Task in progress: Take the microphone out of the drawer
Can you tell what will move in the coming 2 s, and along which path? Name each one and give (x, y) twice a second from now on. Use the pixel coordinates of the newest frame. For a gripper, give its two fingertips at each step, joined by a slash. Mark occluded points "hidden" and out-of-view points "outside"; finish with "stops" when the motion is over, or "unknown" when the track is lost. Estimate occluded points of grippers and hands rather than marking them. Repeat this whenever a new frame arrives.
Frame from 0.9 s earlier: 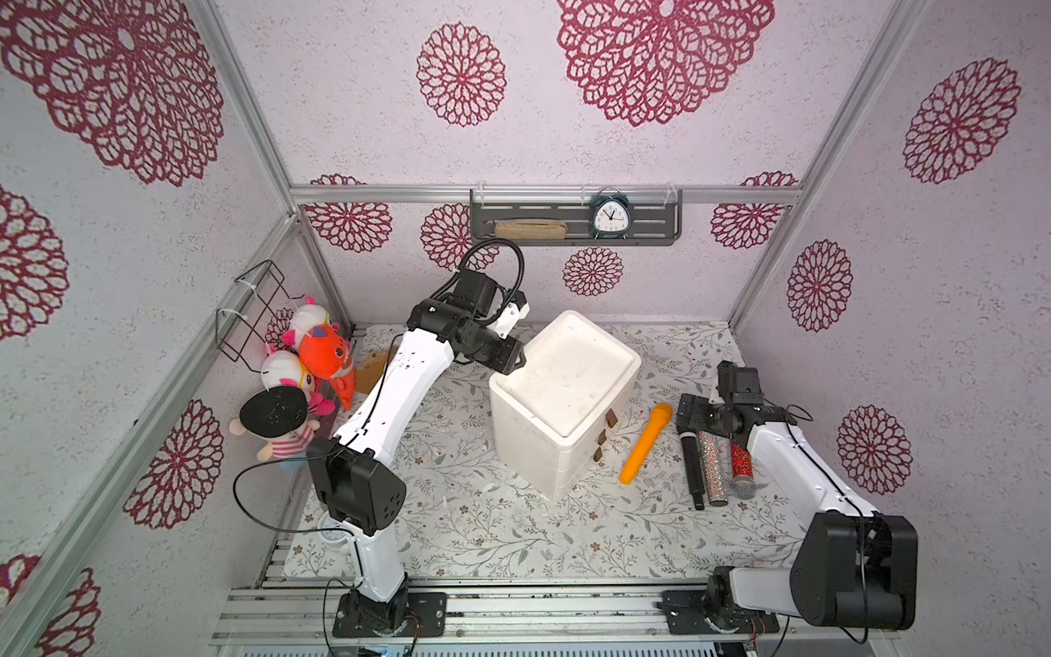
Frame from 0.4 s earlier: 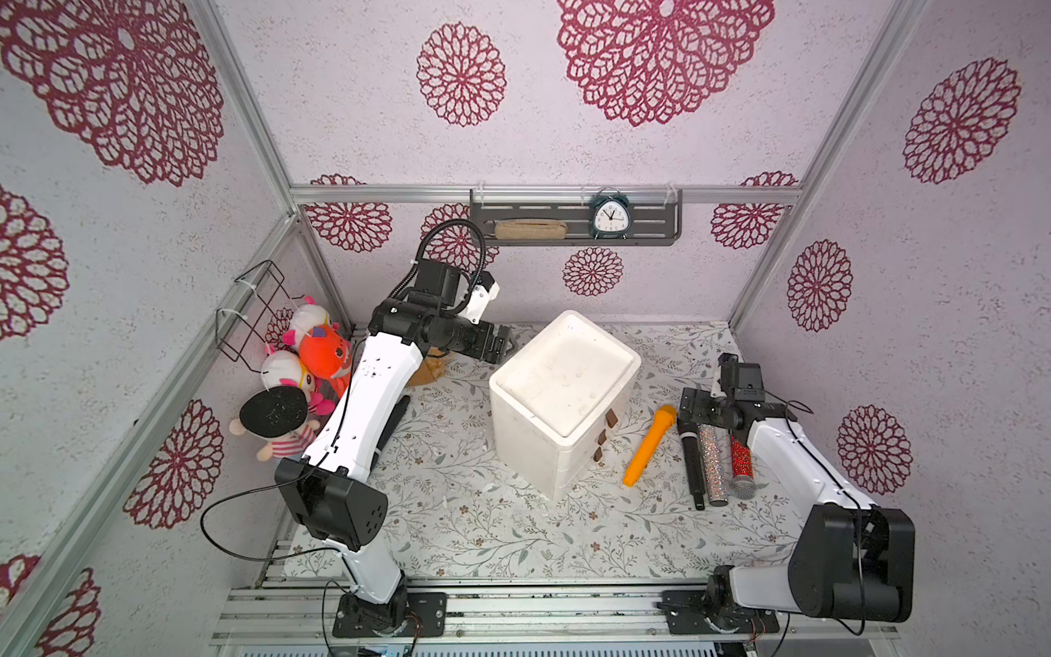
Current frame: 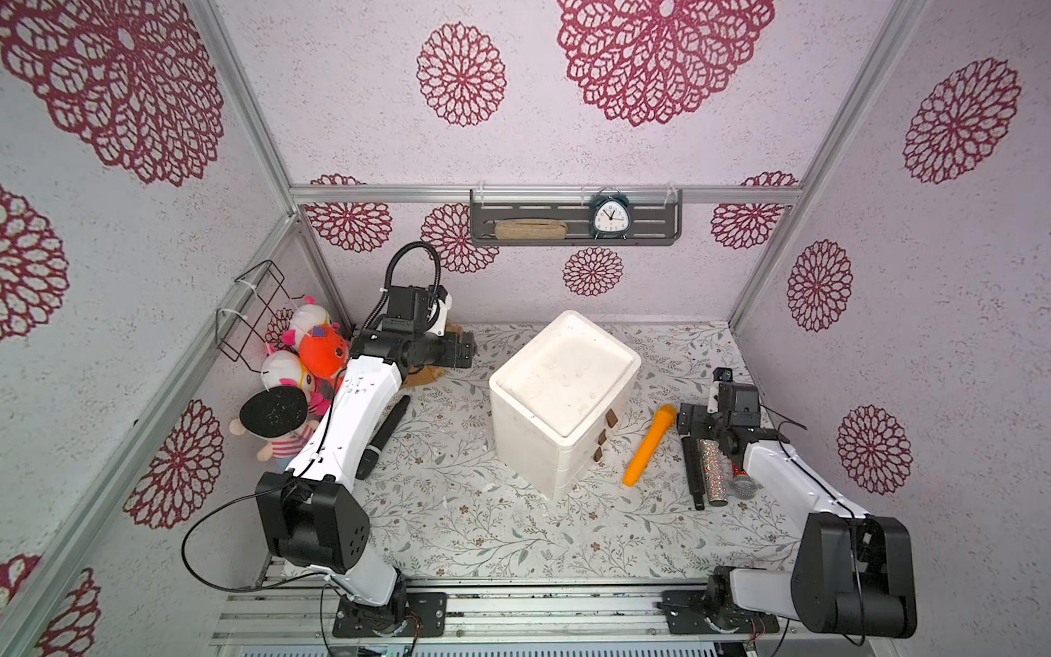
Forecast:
robot's left gripper: (437, 348)/(476, 349) (408, 375)/(448, 374) (377, 399)/(417, 394) (358, 410)/(398, 399) (356, 418)/(395, 404)

